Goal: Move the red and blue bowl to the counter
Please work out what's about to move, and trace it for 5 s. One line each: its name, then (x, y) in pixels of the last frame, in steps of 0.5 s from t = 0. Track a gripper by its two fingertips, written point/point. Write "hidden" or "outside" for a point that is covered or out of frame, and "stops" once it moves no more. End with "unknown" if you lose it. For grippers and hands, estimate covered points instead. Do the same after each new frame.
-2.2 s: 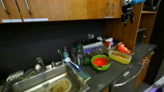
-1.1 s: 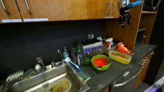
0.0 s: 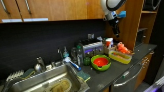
gripper: (119, 33)/(118, 37) (116, 35)/(119, 37) (116, 34)/(120, 36) (115, 35)/(119, 37) (109, 40)/(113, 42) (104, 42)/(108, 44) (102, 44)/(106, 45) (101, 44)/(106, 44) (98, 44)/(101, 45) (96, 48)/(98, 50) (97, 50)/(97, 52)

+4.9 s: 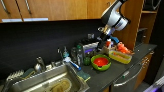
gripper: (96, 50)/(97, 52) (99, 51)/(98, 54) (102, 54)/(100, 56) (105, 57)/(101, 59) (107, 58)/(103, 60) (107, 57)/(103, 60) (105, 54)/(101, 57) (104, 54)/(100, 56) (106, 56)/(102, 57) stops

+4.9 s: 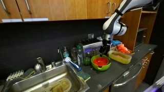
gripper: (105, 55)/(101, 57) (106, 56)/(101, 58) (104, 55)/(100, 57) (105, 56)/(100, 58) (105, 58)/(100, 60) (105, 59)/(100, 61) (103, 61)/(100, 61) (102, 60)/(101, 60) stops

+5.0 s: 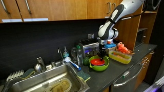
red and blue bowl: (97, 63) (97, 63) (97, 62) (97, 61) (98, 59) (99, 56) (101, 54) (104, 51) (97, 65) stops
gripper: (102, 61)/(101, 61) (101, 59)/(101, 60) (101, 59)/(101, 59) (102, 58)/(102, 58) (102, 56)/(102, 56) (104, 52)/(104, 52) (108, 49)/(108, 49) (110, 49)/(110, 49) (102, 63)/(101, 63) stops

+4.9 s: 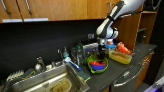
red and blue bowl: (97, 66) (97, 66) (97, 65) (97, 63) (97, 58) (100, 54) (103, 51) (106, 50) (108, 50) (108, 55) (108, 59)
gripper: (101, 63)/(101, 63) (101, 63)/(101, 63) (101, 62)/(100, 62) (101, 59)/(100, 60) (101, 56)/(101, 56) (104, 52)/(104, 52) (107, 50)/(107, 50) (111, 49)/(111, 49) (115, 50)/(114, 50) (115, 56)/(114, 55) (115, 58)/(114, 58)

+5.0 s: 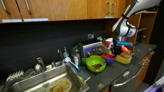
gripper: (115, 58)/(114, 58) (115, 58)/(115, 58) (116, 58)/(115, 58) (116, 60)/(116, 60) (116, 60)/(115, 60) (116, 60)/(115, 60) (116, 60)/(115, 60) (116, 60)/(115, 59) (118, 59)/(112, 59) (119, 58)/(111, 58) (119, 58)/(111, 58)

